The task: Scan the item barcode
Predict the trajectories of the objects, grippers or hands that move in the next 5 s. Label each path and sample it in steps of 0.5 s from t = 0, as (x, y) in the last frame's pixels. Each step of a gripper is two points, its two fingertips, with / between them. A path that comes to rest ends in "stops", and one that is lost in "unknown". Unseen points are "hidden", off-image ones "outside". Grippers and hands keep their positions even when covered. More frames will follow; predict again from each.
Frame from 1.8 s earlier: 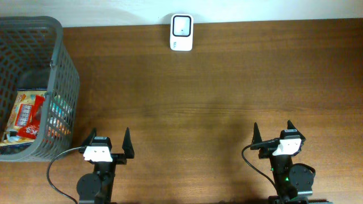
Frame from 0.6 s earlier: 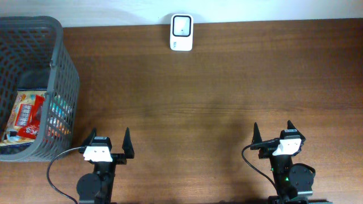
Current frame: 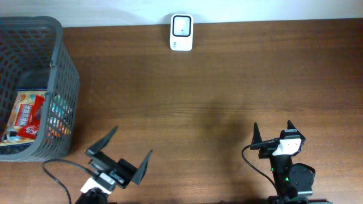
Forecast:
small teal tissue pack: (59, 110) hidden (59, 110) (59, 110) (50, 95) (57, 62) (123, 57) (196, 103) (192, 101) stops
red snack bag: (33, 118) (33, 118) (33, 118) (33, 118) (31, 119) (31, 120) (31, 120) (31, 120) (31, 120) (51, 113) (100, 97)
robot's left gripper: (117, 126)/(151, 148) (94, 65)/(129, 69) outside (17, 118)/(38, 99) (49, 119)/(60, 111) (15, 66)/(15, 66) (167, 60)/(167, 60) (191, 105)/(214, 107) (39, 31)/(70, 20) (7, 123)/(27, 108) (37, 118)/(37, 118)

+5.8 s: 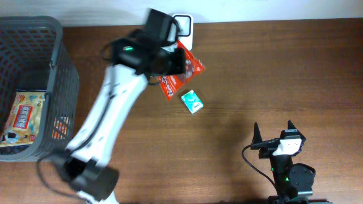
red snack bag: (179, 70) (168, 89) (166, 92) stops
large yellow snack bag: (24, 118) (24, 118) (24, 118) (24, 118) (24, 118) (43, 77) (157, 55) (225, 97) (228, 103) stops
robot's left gripper: (176, 59)/(176, 59) (156, 82)/(178, 79) (11, 33)/(49, 14) (17, 117)/(42, 103) (31, 119)/(44, 113) (3, 60)/(3, 60) (173, 40)/(173, 40) (223, 81)/(237, 80) (76, 38)/(112, 27) outside/(20, 89) (40, 141)/(63, 125)

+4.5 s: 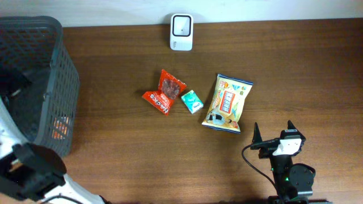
small orange pack: (59, 127) (59, 127) (5, 78) (144, 40) (209, 88) (201, 83) (198, 81) stops
robot's left gripper: outside/(20, 89) (40, 141)/(63, 125) (6, 84)/(6, 84) (138, 35)/(138, 35) (213, 81)/(213, 81) (172, 76)/(200, 74) (110, 89)/(139, 83) (116, 89)/(144, 82) stops
robot's right gripper: (257, 123)/(287, 121) (257, 123)/(287, 121) (257, 123)/(287, 121) (257, 123)/(287, 121) (257, 123)/(287, 121) (257, 123)/(287, 121) (257, 123)/(287, 121) (257, 123)/(287, 121) (231, 142)/(255, 120) (229, 90)/(251, 85) (232, 101)/(251, 110)

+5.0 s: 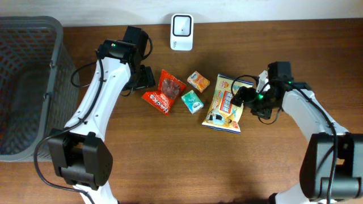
large yellow snack bag: (228, 103) (230, 104) (231, 105) (234, 103) (244, 99) (256, 88) (266, 95) (239, 103) (237, 104) (236, 105) (234, 106)
robot's right gripper: (232, 101)/(251, 110) (234, 114)/(234, 114) (237, 102)/(262, 109) (235, 102)/(235, 102) (270, 91)/(270, 91) (259, 82)/(259, 82) (259, 86)/(260, 86) (235, 79)/(247, 79) (227, 105)/(232, 106) (227, 123)/(227, 123) (226, 92)/(230, 92)

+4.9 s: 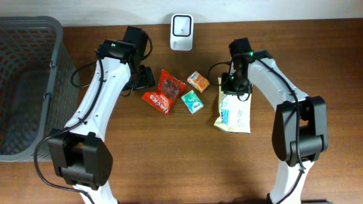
small teal tissue pack: (192, 101) (192, 101) (192, 101) (192, 101) (192, 101) (192, 101) (189, 99) (196, 86) (200, 50) (192, 18) hidden
large yellow snack bag: (234, 106) (234, 107) (229, 110) (233, 105) (246, 93) stops
robot's right gripper: (227, 92)/(231, 92) (228, 102)/(245, 104) (212, 118)/(213, 118) (230, 112)/(233, 113) (243, 74)/(259, 76) (187, 104)/(205, 102) (190, 104)/(197, 103) (202, 85)/(202, 85) (198, 71)/(198, 71) (208, 36)/(208, 36) (193, 26)/(193, 25)

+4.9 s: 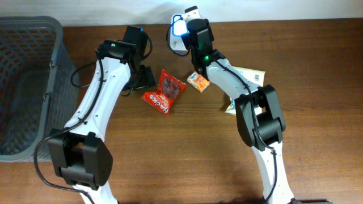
small orange pack: (198, 81) (198, 81) (198, 81) (198, 81) (198, 82) (194, 86) (192, 88) (193, 71) (195, 43) (197, 19) (198, 12)
robot's right gripper: (195, 24)/(195, 24) (203, 17)/(203, 17) (360, 77)/(360, 77) (350, 80)/outside (201, 72)/(215, 66) (189, 77)/(200, 78) (195, 84)/(203, 85) (192, 88)/(200, 89) (196, 73)/(196, 73) (192, 16)/(192, 16) (189, 21)/(189, 21)

